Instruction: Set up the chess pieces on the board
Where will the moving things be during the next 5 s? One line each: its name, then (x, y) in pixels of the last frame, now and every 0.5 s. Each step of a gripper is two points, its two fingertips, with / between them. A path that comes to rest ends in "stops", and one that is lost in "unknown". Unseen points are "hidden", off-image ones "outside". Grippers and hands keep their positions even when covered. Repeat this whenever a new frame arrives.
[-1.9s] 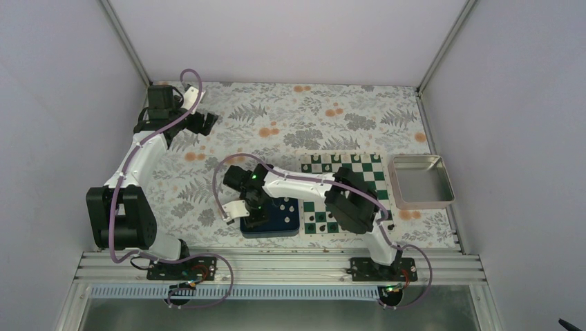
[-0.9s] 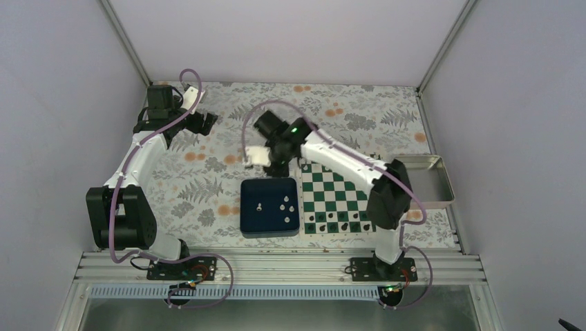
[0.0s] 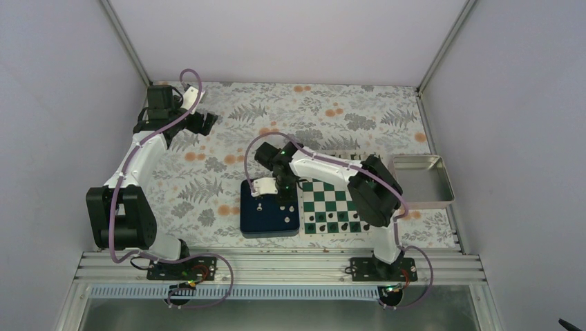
white pawn: (282, 208) (282, 208) (282, 208) hidden hidden hidden hidden (337, 167) hidden hidden hidden
robot's right gripper: (282, 206)/(281, 198) (282, 209)/(281, 201) (282, 206)/(282, 204) (288, 161)/(288, 160) (339, 159)/(339, 158) (338, 167)/(338, 166) (338, 167)/(339, 165) (335, 151)/(338, 144) (288, 187)/(288, 178) (286, 204)/(286, 195) (286, 204)/(286, 195)

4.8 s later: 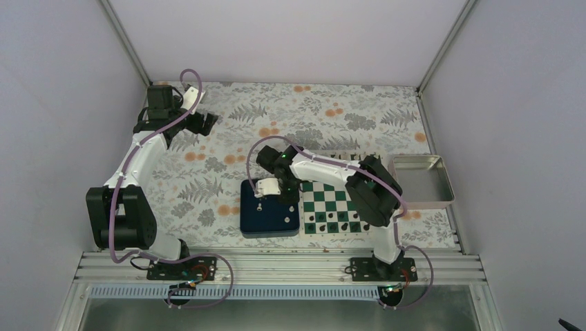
robot's right gripper: (287, 204)/(286, 194) (287, 200)/(286, 199) (308, 147)/(308, 145) (354, 164)/(354, 163) (349, 168)/(349, 167) (348, 166)/(349, 163) (346, 159)/(349, 153) (286, 190)/(286, 179) (289, 214)/(287, 203) (288, 221)/(286, 210) (287, 220)/(286, 214)

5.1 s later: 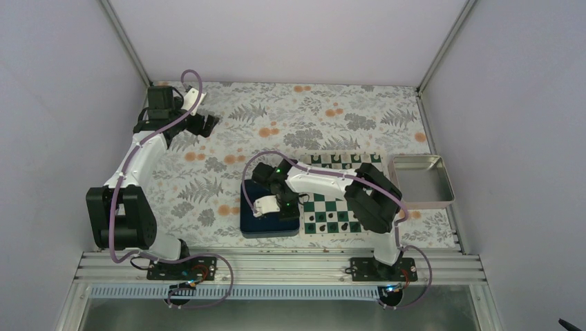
robot's right gripper: (286, 218)/(286, 217) (281, 193)/(281, 191) (343, 149)/(343, 148) (357, 164)/(358, 163) (360, 164)/(360, 163) (359, 165)/(359, 165) (358, 170)/(361, 165) (343, 153)/(347, 145) (295, 197)/(295, 188) (292, 213)/(291, 203) (293, 212)/(292, 203)

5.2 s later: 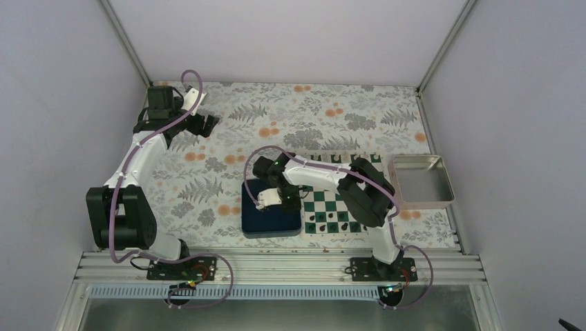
robot's right gripper: (293, 211)/(292, 206) (285, 204)/(285, 203) (307, 160)/(307, 158) (360, 161)/(361, 160) (368, 165)/(369, 164) (367, 167)/(367, 166) (366, 166)/(367, 165) (366, 167)/(368, 164) (361, 154)/(364, 148) (281, 175)/(281, 175) (257, 199)/(257, 198)

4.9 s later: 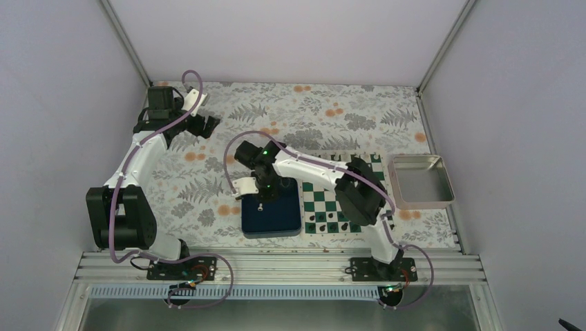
white pawn: (260, 208) (260, 207) (259, 205) (260, 201) (261, 199) (263, 199) (267, 201) (273, 201) stops
robot's right gripper: (260, 200)/(260, 200) (247, 192)/(247, 192) (243, 182)/(243, 182) (246, 185)/(246, 180) (255, 195)/(256, 190) (259, 196)/(260, 191) (260, 198)/(261, 193) (279, 194)/(278, 182) (274, 192)/(272, 183) (275, 194)/(275, 186) (276, 204)/(276, 196)

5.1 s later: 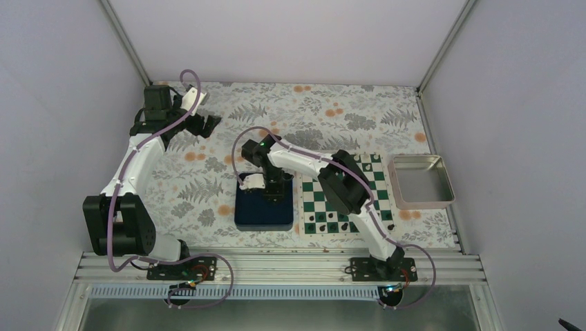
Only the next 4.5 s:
white pawn: (276, 198) (275, 197) (274, 192) hidden hidden hidden hidden hidden hidden (377, 166)
robot's right gripper: (275, 205)/(276, 197) (276, 202)/(276, 199) (273, 191)/(273, 189) (321, 141)/(322, 140) (374, 156)/(375, 155) (378, 162)/(379, 162) (377, 164)/(378, 163) (378, 165)/(379, 164) (377, 166)/(380, 164) (377, 164)/(382, 160)

